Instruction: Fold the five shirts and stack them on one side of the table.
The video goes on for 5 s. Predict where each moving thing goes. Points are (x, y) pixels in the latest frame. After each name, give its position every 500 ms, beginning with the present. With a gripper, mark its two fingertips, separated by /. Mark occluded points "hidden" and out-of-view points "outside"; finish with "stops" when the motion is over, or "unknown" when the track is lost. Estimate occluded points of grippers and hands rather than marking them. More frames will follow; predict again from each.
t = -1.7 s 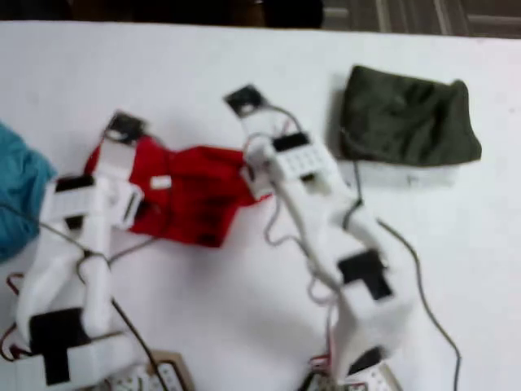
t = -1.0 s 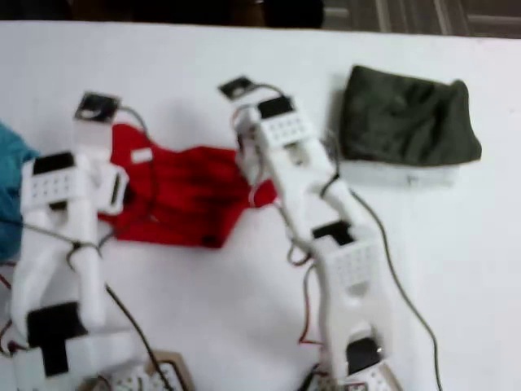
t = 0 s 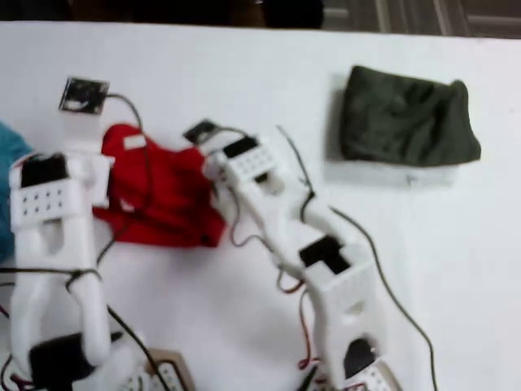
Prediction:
red shirt: (167, 189) (159, 186) (151, 184) (151, 181) (162, 171) (220, 145) (226, 165) (215, 197) (209, 207) (203, 206) (197, 203)
left gripper: (101, 206)/(93, 204) (79, 184)/(71, 182) (57, 162)/(49, 160) (56, 158)/(48, 156) (72, 159)/(65, 158) (115, 130)/(107, 128) (120, 156)/(112, 153) (114, 196)/(106, 194) (103, 204)/(95, 203) (92, 207)/(85, 206) (82, 209)/(75, 210)
right gripper: (219, 213)/(237, 197) (200, 225)/(217, 207) (181, 238)/(197, 217) (179, 218)/(189, 205) (200, 175)/(208, 169) (259, 128)/(267, 122) (255, 146)/(264, 140) (234, 181)/(242, 174) (224, 201)/(247, 181) (208, 220)/(233, 197) (191, 239)/(211, 218)

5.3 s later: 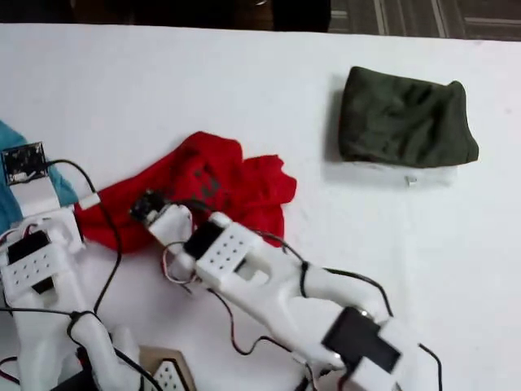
red shirt: (194, 202) (196, 202) (214, 201) (237, 200) (260, 200) (266, 200) (269, 203) (271, 198) (276, 196) (286, 214) (291, 215)
left gripper: (77, 211)/(69, 212) (77, 211)/(69, 212) (103, 215)/(95, 211) (136, 220)/(126, 210) (168, 226)/(158, 209) (190, 248)/(175, 227) (185, 253)/(177, 244) (171, 235)/(164, 230) (157, 223)/(151, 219) (155, 244)/(147, 240) (159, 223)/(145, 219)
right gripper: (181, 250)/(198, 231) (204, 225)/(213, 216) (245, 216)/(254, 209) (292, 210)/(300, 205) (338, 204)/(347, 200) (350, 197)/(359, 193) (347, 208)/(356, 203) (361, 215)/(370, 211) (376, 226)/(385, 224) (370, 251)/(382, 248) (361, 256)/(385, 251)

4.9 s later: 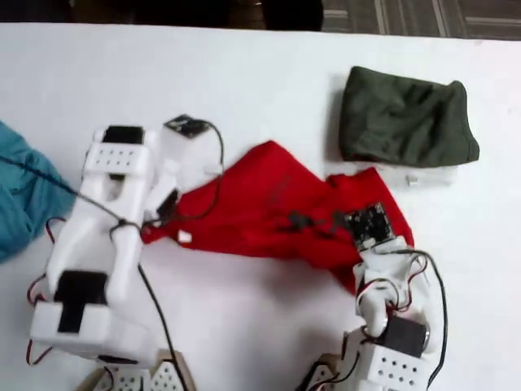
red shirt: (291, 215) (291, 214) (291, 215) (291, 215) (292, 215) (291, 213) (287, 210) (282, 206) (285, 200) stops
left gripper: (158, 229)/(147, 225) (163, 199)/(135, 194) (162, 200)/(135, 196) (169, 199)/(142, 194) (183, 198)/(155, 190) (194, 195)/(166, 186) (196, 191)/(167, 183) (198, 187)/(168, 179) (202, 194)/(176, 182) (205, 195)/(182, 178) (203, 197)/(183, 182)
right gripper: (362, 255)/(385, 250) (357, 260)/(386, 256) (357, 260)/(386, 256) (357, 260)/(386, 256) (357, 260)/(386, 256) (360, 255)/(387, 251) (374, 229)/(393, 227) (389, 203)/(398, 203) (396, 177)/(405, 177) (399, 163)/(408, 163) (399, 164)/(408, 164)

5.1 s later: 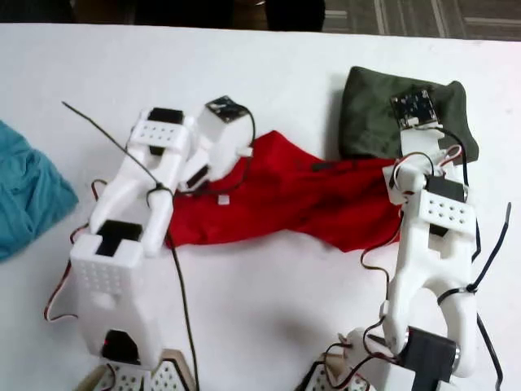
left gripper: (198, 195)/(182, 182) (188, 197)/(178, 189) (179, 201)/(158, 187) (182, 198)/(161, 188) (184, 198)/(173, 191) (177, 218)/(168, 211) (179, 227)/(164, 217) (187, 225)/(162, 210) (188, 230)/(162, 215) (188, 227)/(165, 213) (188, 228)/(170, 216)

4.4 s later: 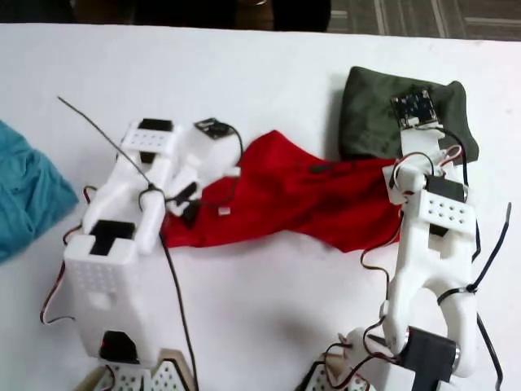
red shirt: (287, 198) (286, 198) (285, 199) (284, 200) (273, 203) (250, 205) (237, 206) (237, 208) (238, 208) (241, 208) (243, 209)
left gripper: (188, 227)/(164, 213) (188, 228)/(169, 215) (187, 228)/(174, 218) (183, 209)/(175, 202) (155, 194)/(148, 190) (115, 209)/(107, 205) (92, 226)/(85, 222) (85, 233)/(77, 229) stops
right gripper: (399, 164)/(408, 164) (399, 164)/(408, 164) (399, 164)/(408, 164) (396, 171)/(405, 171) (376, 183)/(385, 181) (332, 185)/(341, 180) (302, 180)/(319, 170) (302, 196)/(328, 181) (313, 209)/(340, 195) (297, 191)/(325, 176) (282, 187)/(309, 171)

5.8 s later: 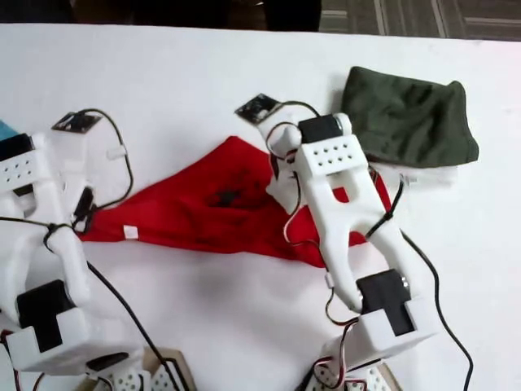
red shirt: (243, 209) (243, 209) (246, 206) (264, 178) (263, 178) (272, 179) (281, 229) (282, 244) (263, 179) (251, 145) (249, 152)
left gripper: (85, 233)/(77, 229) (85, 233)/(77, 229) (94, 232)/(86, 228) (90, 168)/(82, 164) (80, 159)/(70, 156) (54, 170)/(38, 153) (25, 179)/(5, 158) (18, 184)/(1, 167) (66, 109)/(54, 99) (107, 69)/(99, 65) (125, 78)/(117, 74)
right gripper: (275, 197)/(302, 181) (287, 200)/(298, 191) (304, 173)/(313, 168) (344, 114)/(354, 109) (399, 79)/(412, 71) (462, 78)/(483, 58) (506, 147)/(519, 137) (515, 200)/(519, 189) (443, 79)/(452, 72) (385, 18)/(396, 13) (364, 36)/(374, 31)

